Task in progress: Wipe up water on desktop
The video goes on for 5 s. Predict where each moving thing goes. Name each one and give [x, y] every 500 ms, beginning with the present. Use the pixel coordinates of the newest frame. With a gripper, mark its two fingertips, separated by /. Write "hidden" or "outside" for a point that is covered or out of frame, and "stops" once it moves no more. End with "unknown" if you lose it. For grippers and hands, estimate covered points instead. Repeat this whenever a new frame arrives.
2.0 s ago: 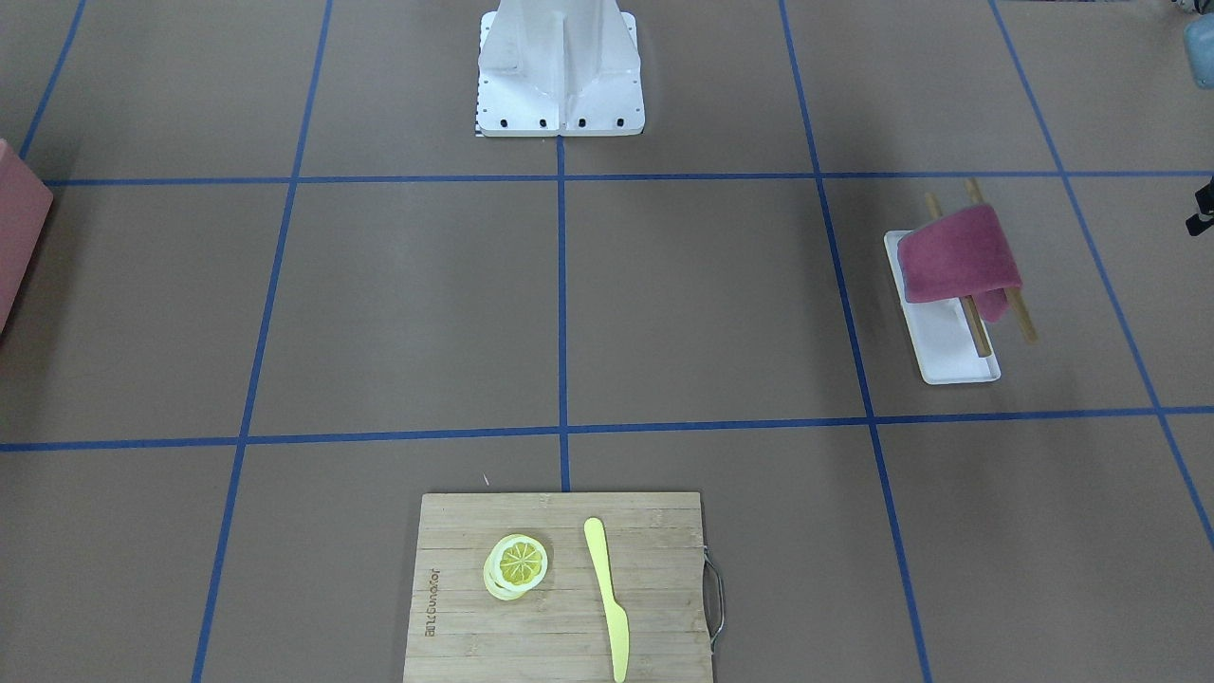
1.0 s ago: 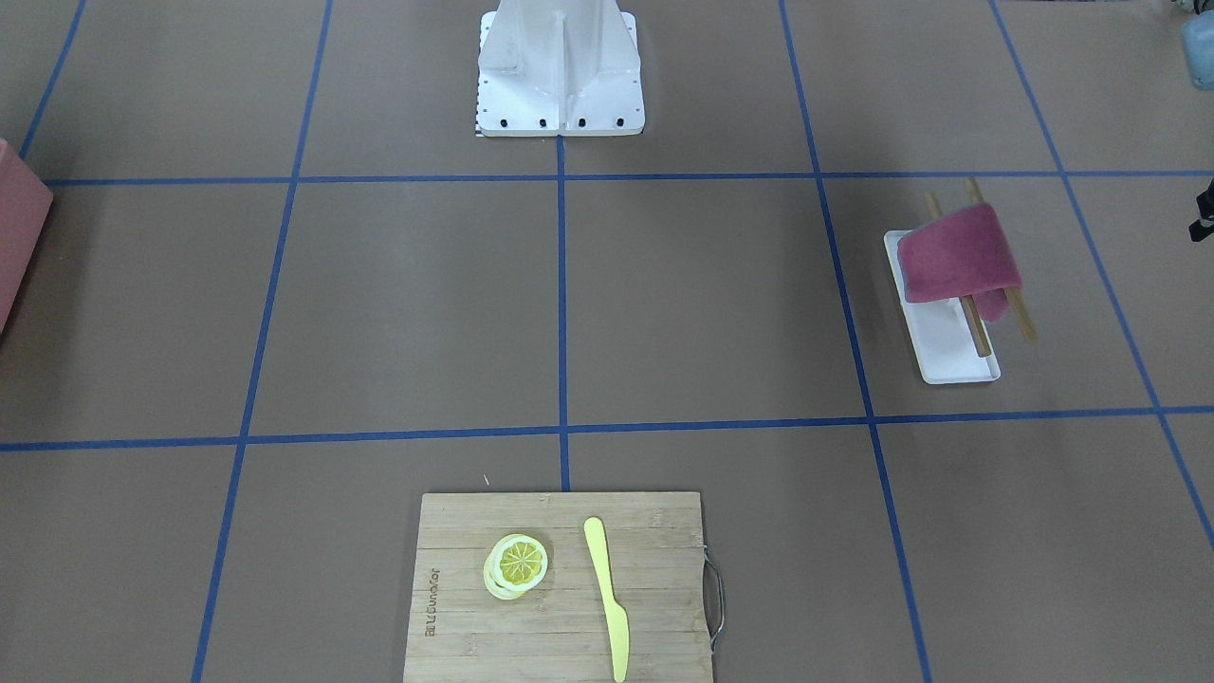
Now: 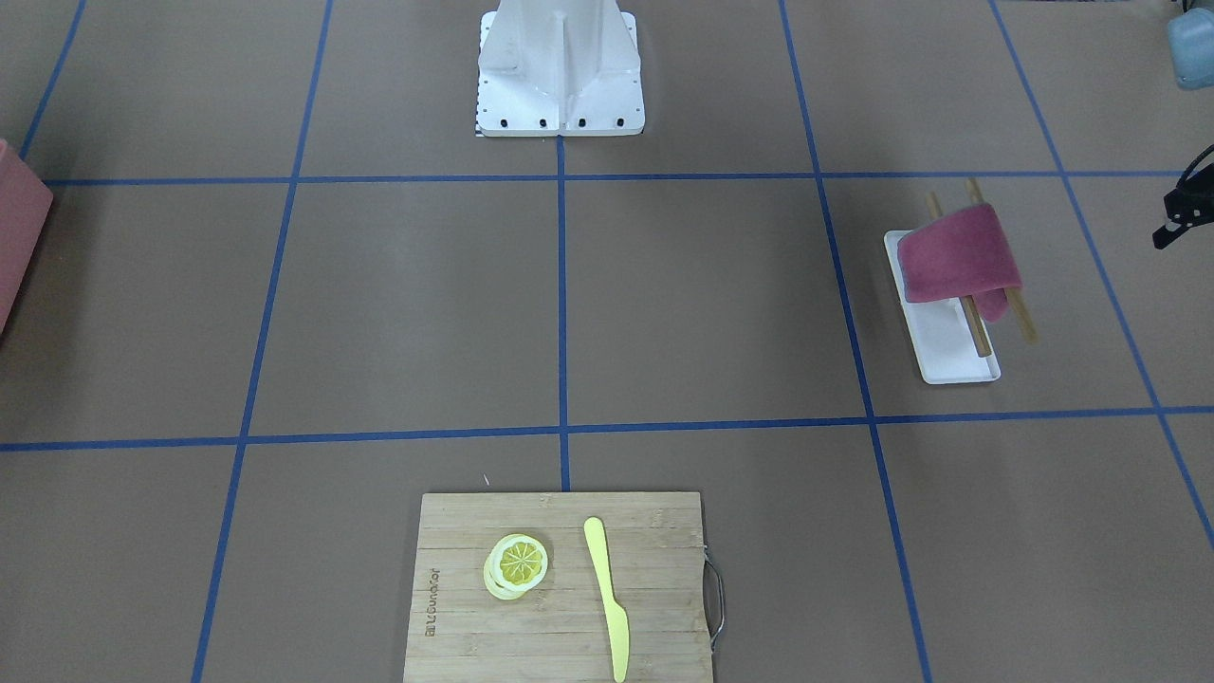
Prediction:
pink cloth: [960, 258] [960, 258] [960, 258] [960, 258] [960, 258] [960, 258] [959, 258] [960, 263] [963, 273] [965, 280] [963, 283]
robot's left gripper: outside/[1163, 246] [1160, 271]/[1090, 263] [1087, 268]/[1021, 260] [1051, 268]/[1003, 264] [1044, 272]/[1000, 269] [1037, 277]/[997, 275] [1016, 277]/[1011, 277] [1011, 276]/[1011, 276] [1007, 269]/[1007, 269] [988, 246]/[987, 246] [977, 243]/[977, 243]

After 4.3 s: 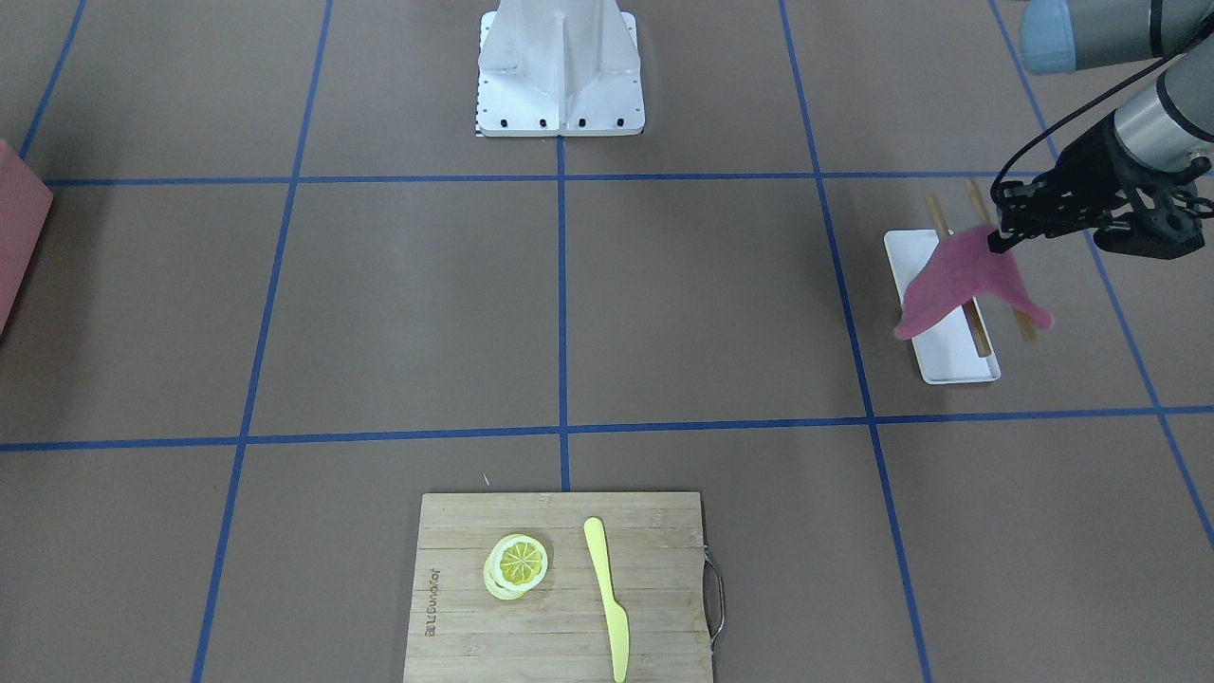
robot's left gripper: [995, 251]/[995, 251] [974, 242]/[974, 242] [1014, 247]/[995, 245] [1064, 261]/[1019, 256] [1065, 284]/[1019, 278] [1062, 295]/[1018, 291] [1058, 298]/[1016, 295] [1056, 299]/[1015, 296] [1055, 303]/[1014, 300] stops

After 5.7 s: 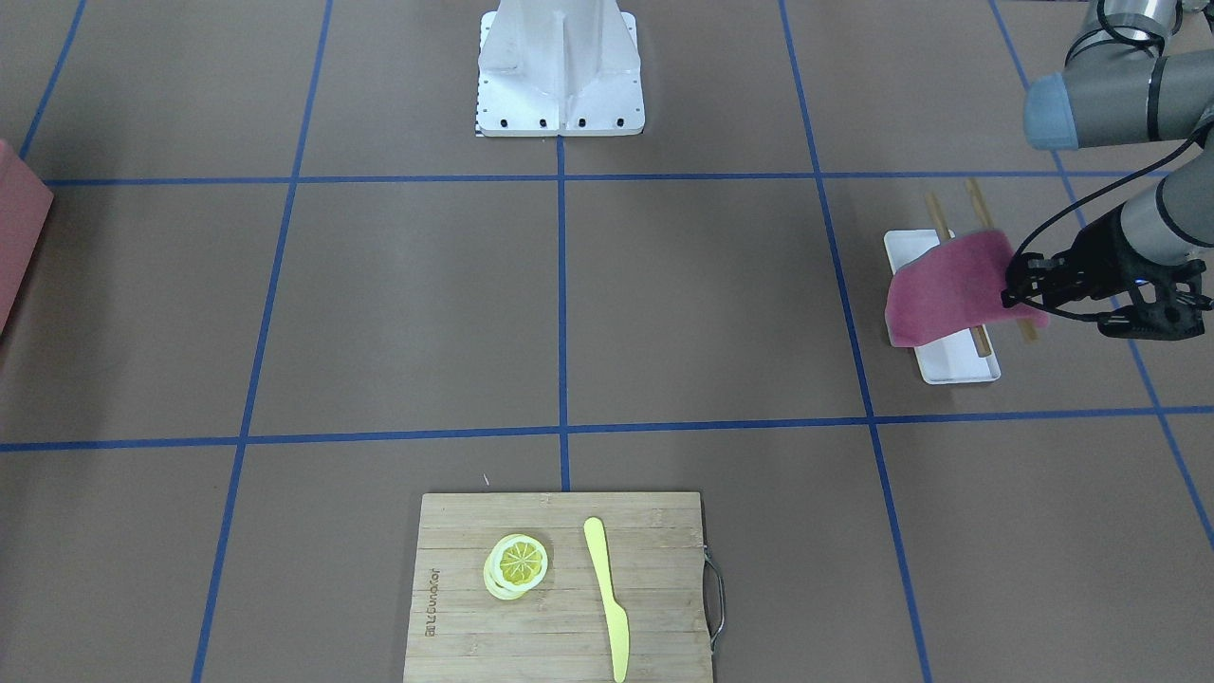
pink cloth: [960, 288] [955, 284] [950, 280] [945, 275] [814, 252] [671, 226] [571, 212] [532, 215] [517, 213] [510, 208] [508, 202]
robot's left gripper: [1045, 306]/[1007, 304] [1040, 308]/[1004, 306] [1016, 305]/[1014, 305] [989, 280]/[987, 280] [898, 262]/[896, 262] [716, 217]/[714, 217] [588, 179]/[585, 179] [556, 184]/[553, 184] [530, 207]/[528, 208] [531, 198]/[529, 198] [528, 187]/[526, 188]
robot's right gripper: outside outside outside outside [17, 198]/outside [169, 199]/[96, 238] [310, 186]/[237, 230] [447, 164]/[387, 223] [534, 142]/[478, 200] [533, 152]/[471, 205] [530, 162]/[469, 211]

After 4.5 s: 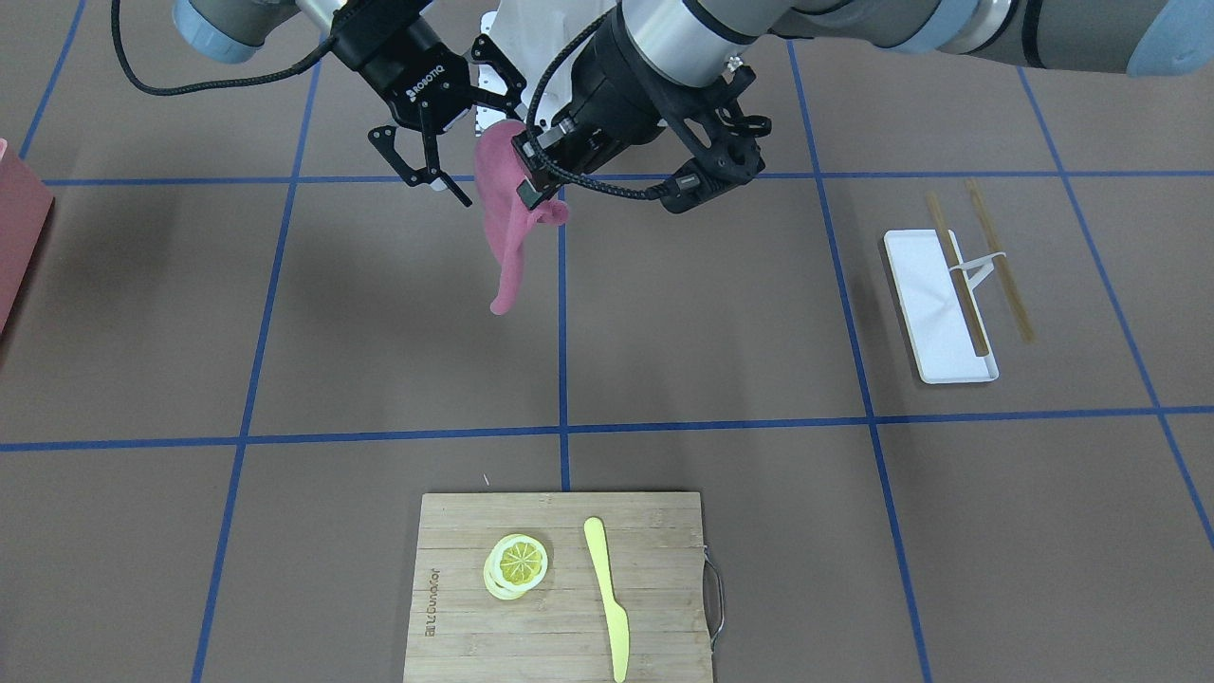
pink cloth: [510, 209] [508, 202] [507, 195] [513, 190] [486, 228] [455, 270] [366, 275] [275, 279] [304, 263] [362, 258] [441, 262]
robot's left gripper: [531, 198]/[529, 199] [529, 187]/[526, 188] [526, 184]/[523, 185] [539, 189]/[526, 192] [663, 217]/[608, 228] [733, 225]/[671, 236] [739, 218]/[677, 227] [740, 217]/[678, 226] [748, 218]/[689, 226] [771, 229]/[713, 238] [863, 265]/[805, 269]
robot's right gripper: [534, 151]/[472, 205] [530, 161]/[468, 212] [527, 172]/[494, 199] [504, 189]/[502, 190] [451, 239]/[449, 240] [434, 270]/[432, 270] [314, 279]/[312, 280] [214, 262]/[212, 262] [289, 249]/[288, 250] [460, 231]/[459, 231] [446, 246]/[444, 246]

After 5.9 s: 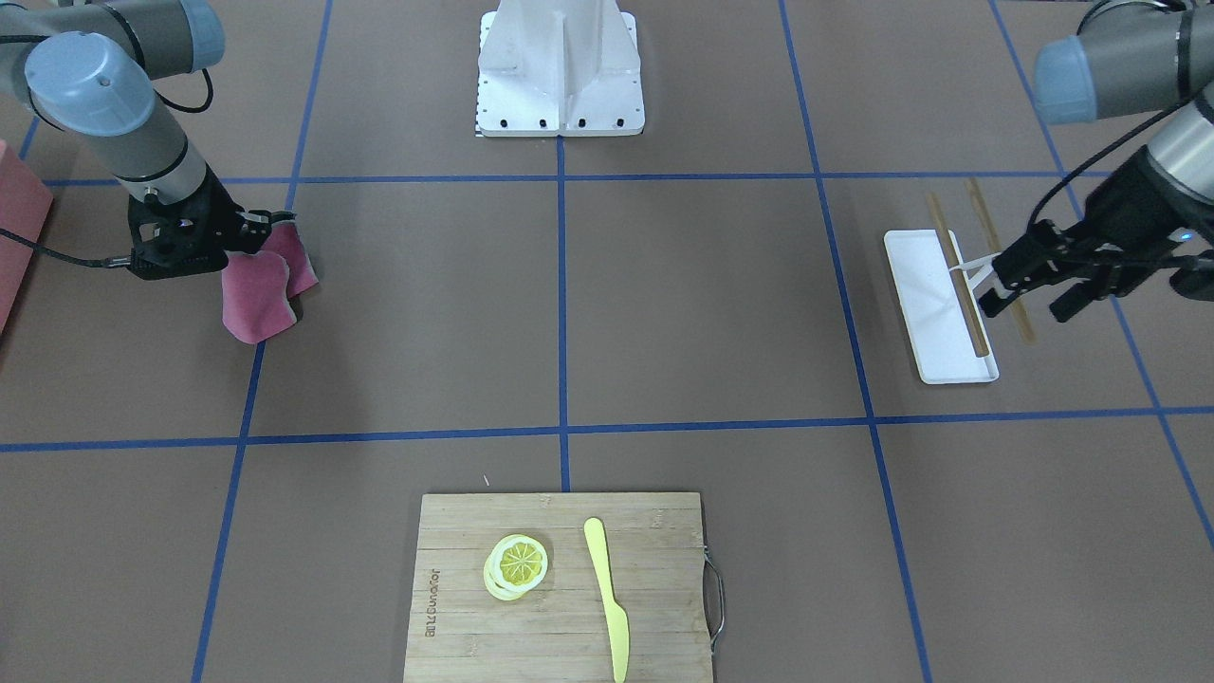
pink cloth: [266, 281] [337, 269] [409, 257] [366, 250] [260, 249] hidden hidden hidden hidden hidden hidden
robot's left gripper: [1126, 315]/[1054, 304] [1192, 295]/[1116, 279] [1195, 290]/[1120, 275] [1195, 288]/[1120, 273] [1196, 289]/[1121, 275] [1197, 287]/[1123, 273] [1197, 286]/[1123, 273] [1199, 283]/[1126, 271] outside/[1197, 264] outside outside
robot's right gripper: [252, 265]/[249, 265] [408, 226]/[406, 226] [467, 231]/[465, 231] [335, 242]/[333, 243] [184, 233]/[182, 233] outside outside outside outside outside outside

